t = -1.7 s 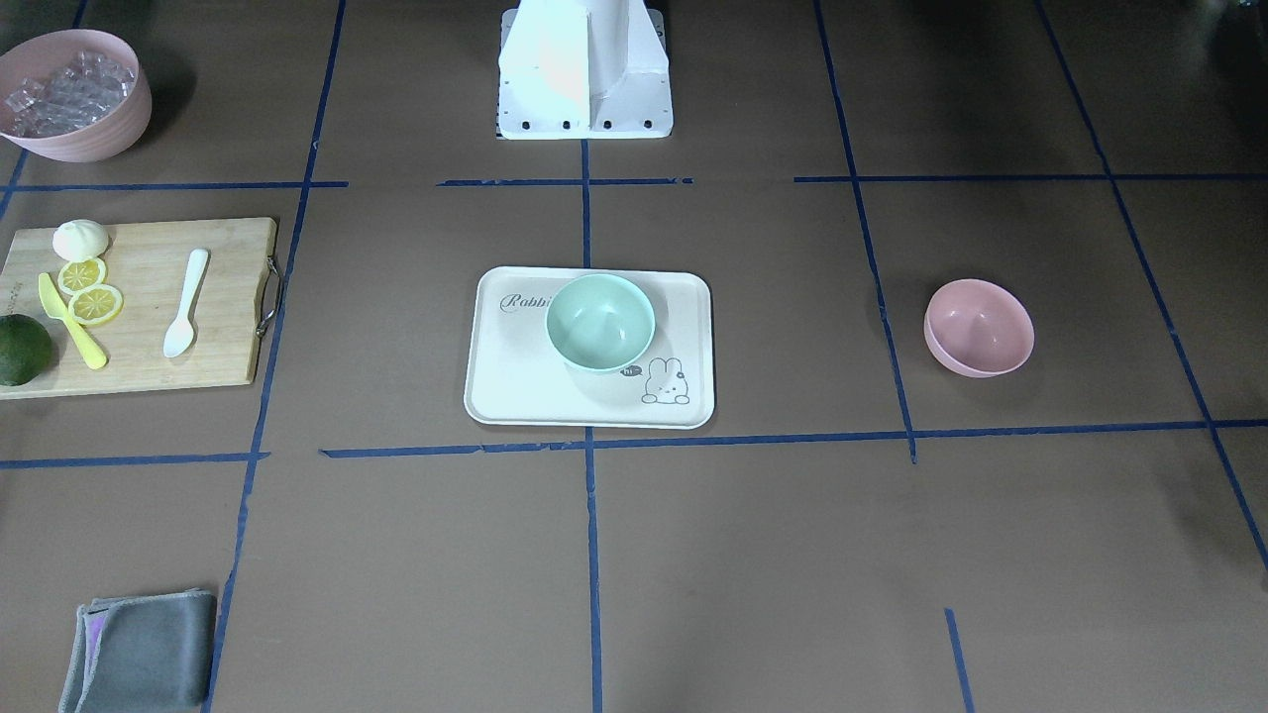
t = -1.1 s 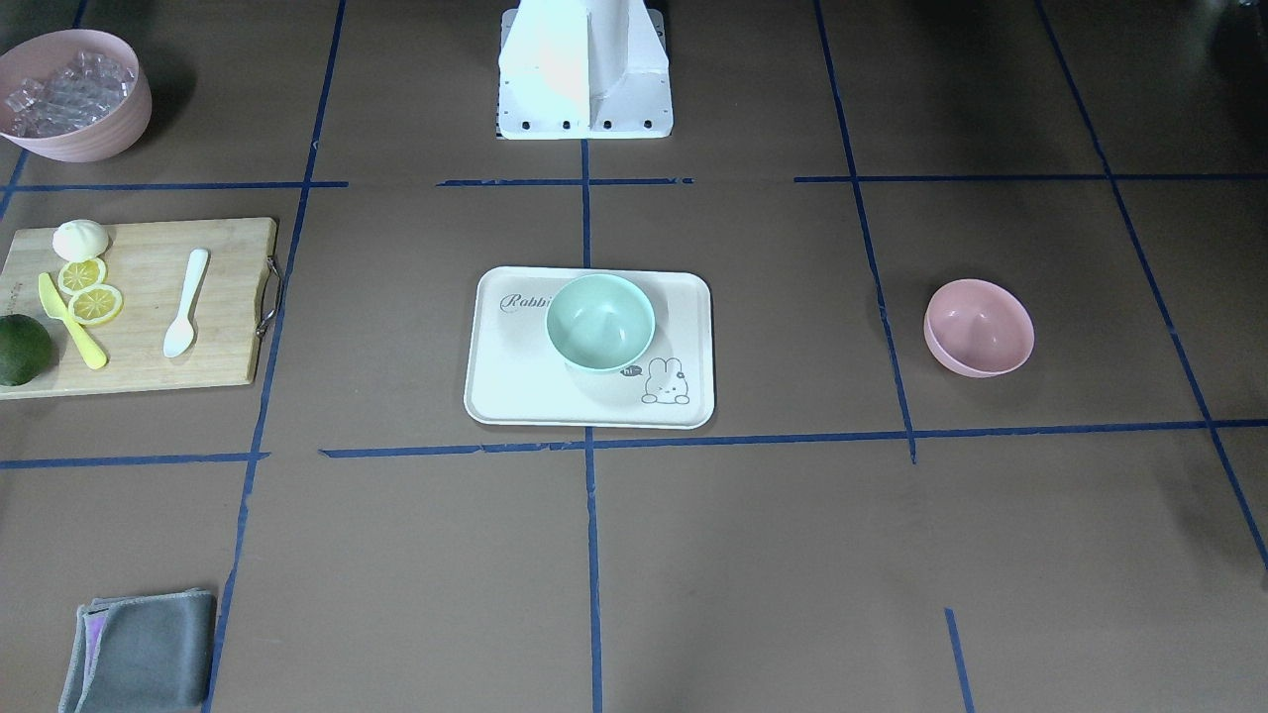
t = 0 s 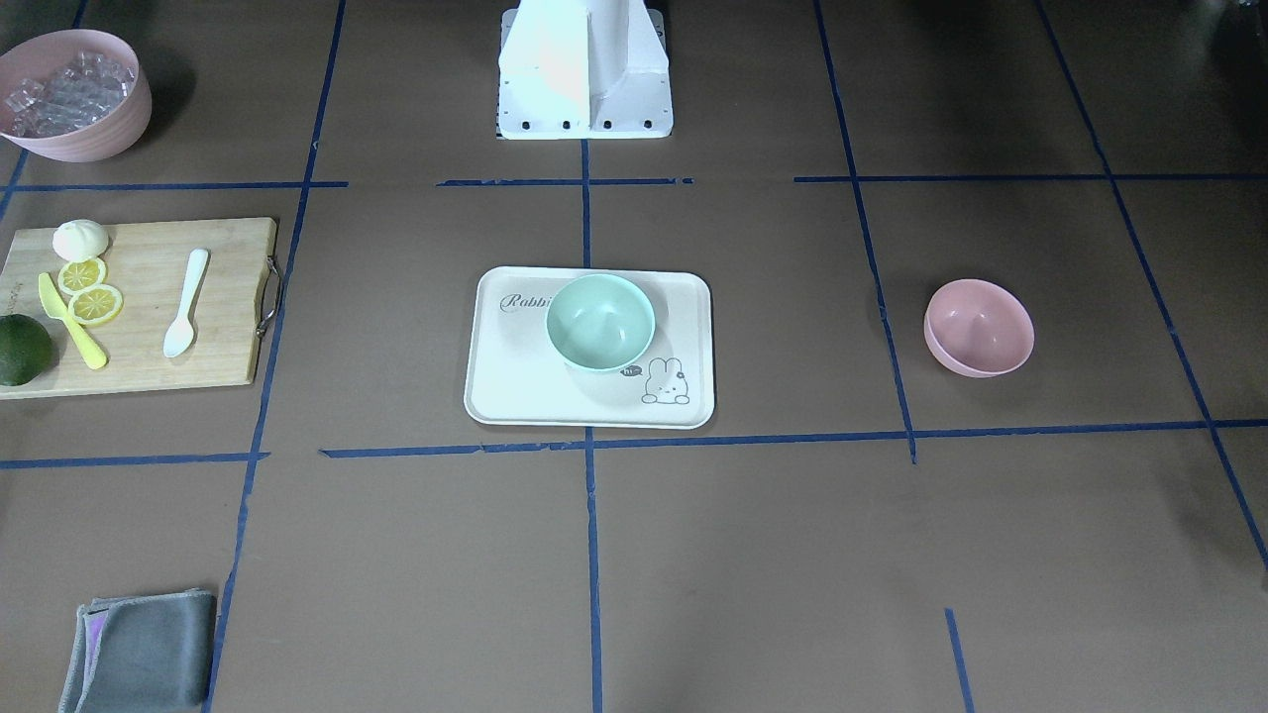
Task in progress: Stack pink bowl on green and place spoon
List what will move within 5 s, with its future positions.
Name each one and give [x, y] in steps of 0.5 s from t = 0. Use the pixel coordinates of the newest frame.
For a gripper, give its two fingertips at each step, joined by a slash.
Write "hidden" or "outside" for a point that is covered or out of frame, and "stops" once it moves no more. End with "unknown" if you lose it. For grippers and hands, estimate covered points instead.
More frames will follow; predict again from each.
small pink bowl: [979, 329] [979, 329] [979, 329] [979, 329] [979, 329] [979, 329] [979, 329] [986, 326] [998, 321] [1010, 317] [919, 320]
robot's left gripper: outside outside outside outside/[1213, 258] [1164, 305]/[1101, 305] [1084, 334]/[1027, 339] [1046, 336]/[992, 341] [1024, 335]/[1002, 337] [1025, 312]/[1023, 312] [1043, 312]/[1040, 312] [984, 314]/[981, 315]

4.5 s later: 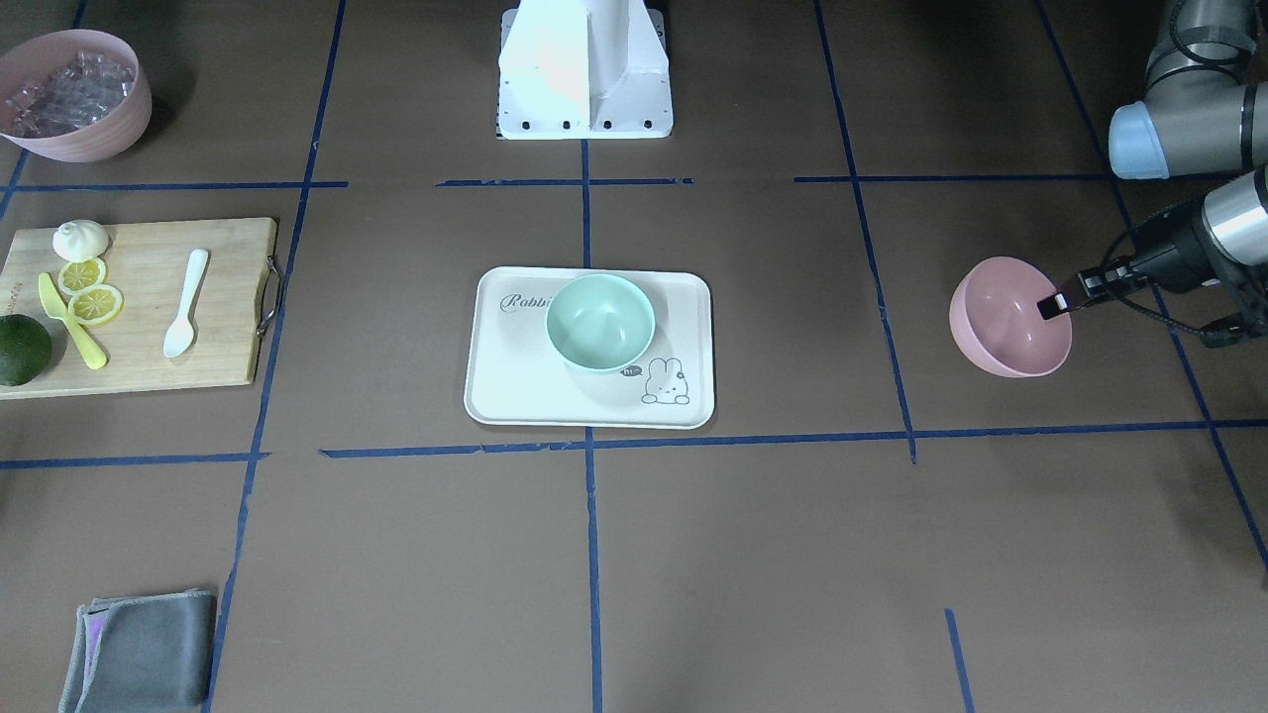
small pink bowl: [1010, 317] [922, 320] [761, 301] [700, 304] [638, 307] [605, 311] stops
robot's left gripper: [1043, 312]/[1041, 312] [986, 314]/[984, 315] [801, 286]/[798, 287] [699, 282]/[697, 283] [663, 302]/[660, 303] [651, 294]/[648, 295] [654, 298]/[635, 303] [694, 295]/[635, 311] [795, 265]/[729, 280] [877, 237]/[805, 248] [885, 236]/[812, 245]
robot's right gripper: outside outside [27, 287]/outside [42, 286]/outside [45, 286]/outside [45, 286]/outside [46, 286]/outside [51, 286]/outside [143, 295]/[69, 289] [216, 291]/[144, 285] [220, 293]/[148, 291]

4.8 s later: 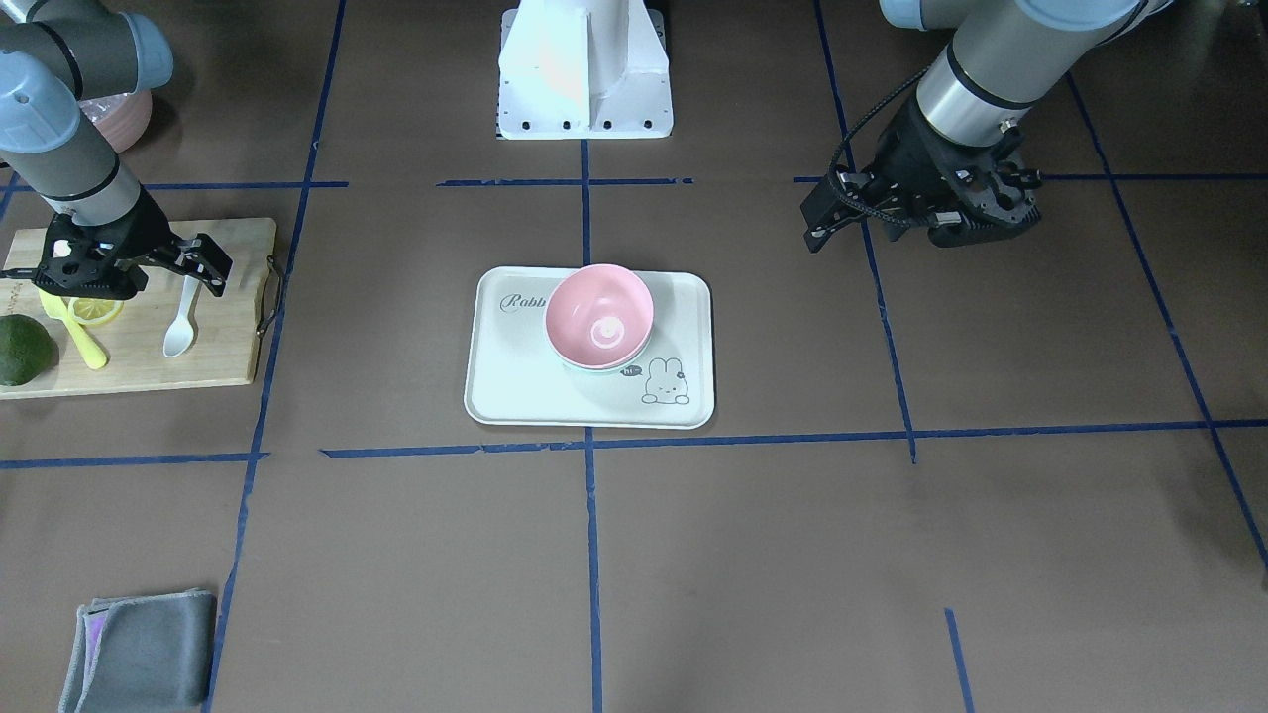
white plastic spoon: [186, 305] [186, 305] [186, 305] [186, 305] [186, 305] [186, 305] [186, 305] [186, 305] [175, 300] [186, 294] [271, 284]
robot's left gripper: [884, 236]/[812, 246] [885, 235]/[812, 245] [884, 233]/[812, 241] [885, 233]/[813, 241] [885, 233]/[812, 241] [886, 231]/[813, 240] [889, 228]/[816, 235] [894, 228]/[820, 236] [897, 226]/[823, 233] [905, 227]/[832, 235] [997, 227]/[920, 222]
robot's right gripper: [220, 292]/[149, 286] [223, 298]/[151, 297] [227, 300]/[158, 299] [204, 301]/[179, 300] [200, 301]/[177, 300] [202, 301]/[178, 301] [201, 301]/[177, 301] [200, 301]/[177, 301] [194, 299]/[182, 299] [186, 281]/[174, 280] [286, 266]/[273, 265]

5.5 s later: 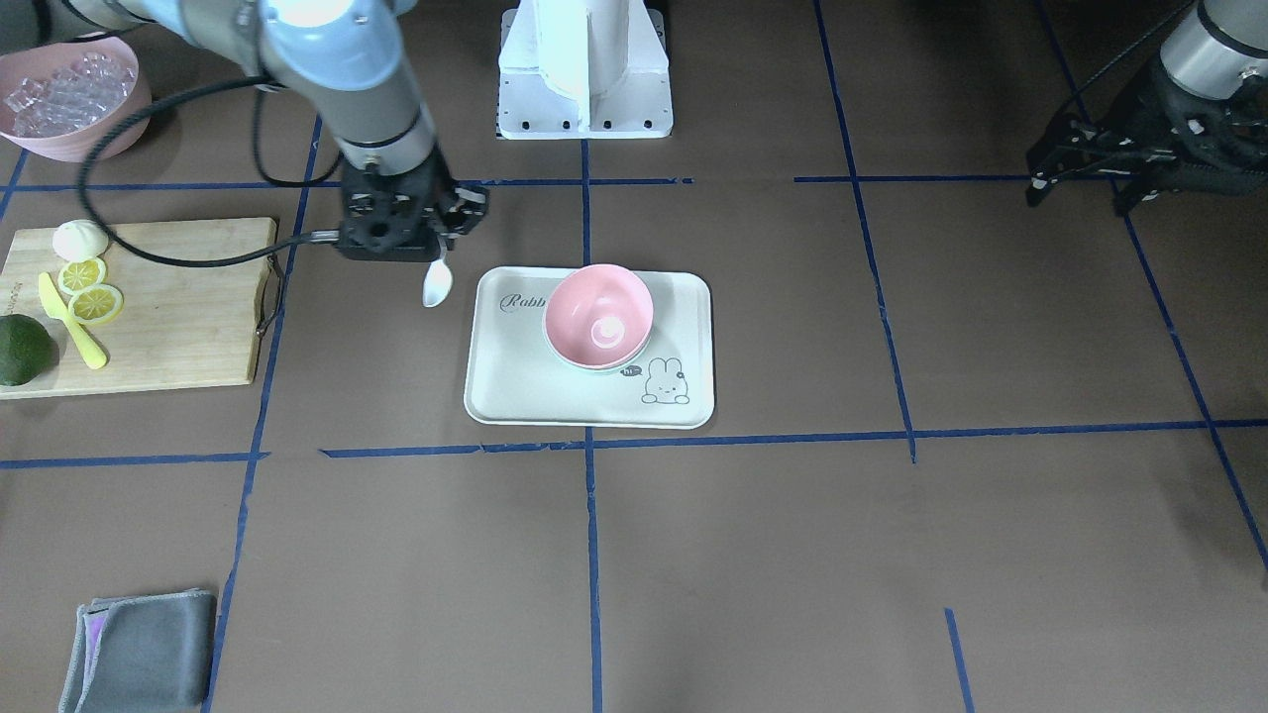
white plastic spoon: [438, 267] [522, 287] [602, 305] [597, 305] stops
robot's left gripper: [1108, 212]/[1028, 202] [1149, 198]/[1069, 190] [1154, 196]/[1074, 187] [1154, 197]/[1074, 188] [1154, 197]/[1074, 188] [1155, 197]/[1075, 189] [1158, 198]/[1079, 191] [1206, 215]/[1126, 207] [1260, 217]/[1178, 208] outside/[1212, 210] outside/[1232, 209]
robot's right gripper: [448, 244]/[435, 244] [569, 241]/[556, 240] [602, 255]/[592, 254] [595, 257]/[595, 257] [598, 256]/[592, 255] [627, 251]/[567, 245] [611, 250]/[532, 244] [456, 246]/[370, 250] [241, 267]/[148, 278] outside outside

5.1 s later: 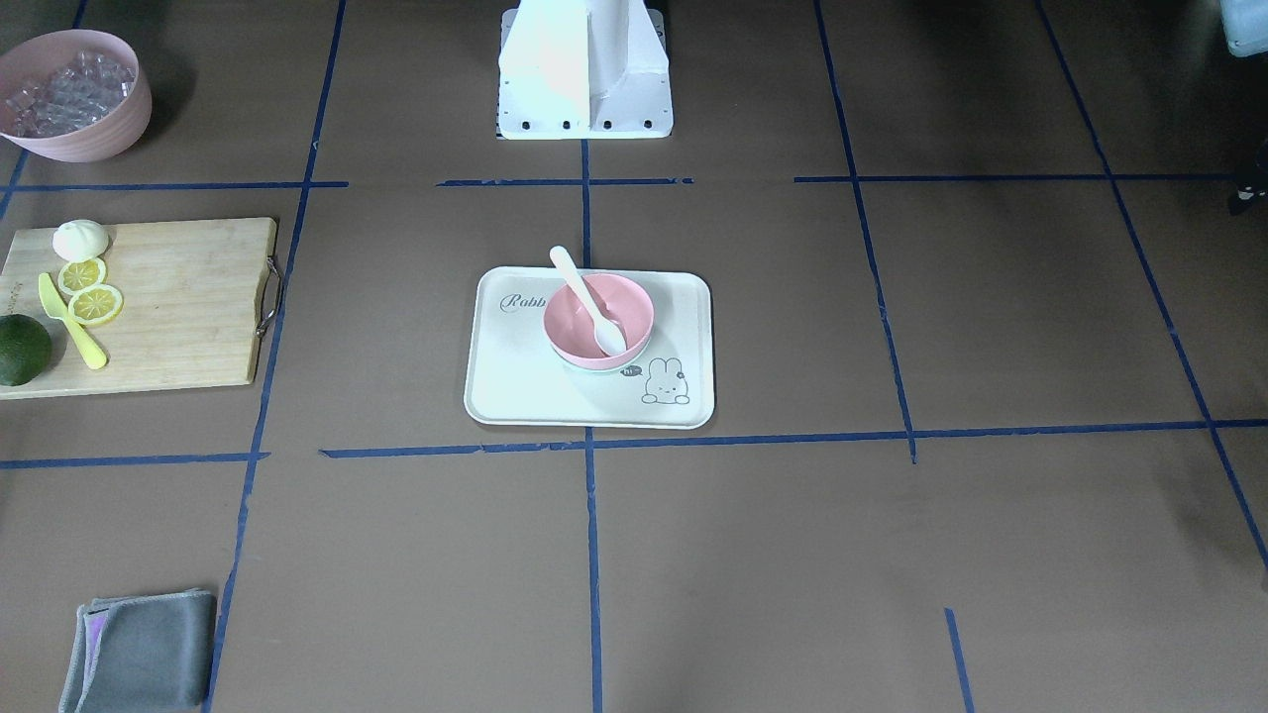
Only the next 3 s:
robot's left gripper: outside/[1233, 209] outside/[1262, 208] outside outside stops

